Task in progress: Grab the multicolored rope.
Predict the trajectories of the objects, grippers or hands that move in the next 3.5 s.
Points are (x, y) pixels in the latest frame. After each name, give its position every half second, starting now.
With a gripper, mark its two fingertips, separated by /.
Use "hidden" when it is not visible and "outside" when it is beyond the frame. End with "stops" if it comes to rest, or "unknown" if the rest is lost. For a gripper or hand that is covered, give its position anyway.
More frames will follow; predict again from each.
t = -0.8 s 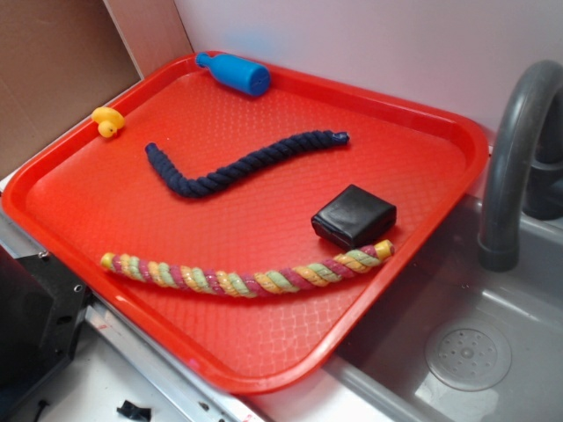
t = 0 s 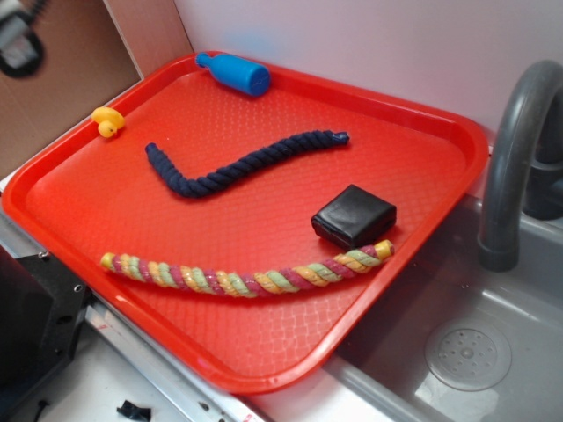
multicolored rope: (246, 281) (246, 281) (246, 281) (246, 281) (246, 281) (247, 286) (216, 224) (124, 108)
robot's right gripper: (4, 22)/(35, 57) (143, 103)/(143, 158) (214, 185)/(211, 248) (254, 256)/(245, 324) (265, 280)/(254, 344) (267, 293)/(262, 327) (224, 249)/(223, 278) (135, 120)/(145, 135)

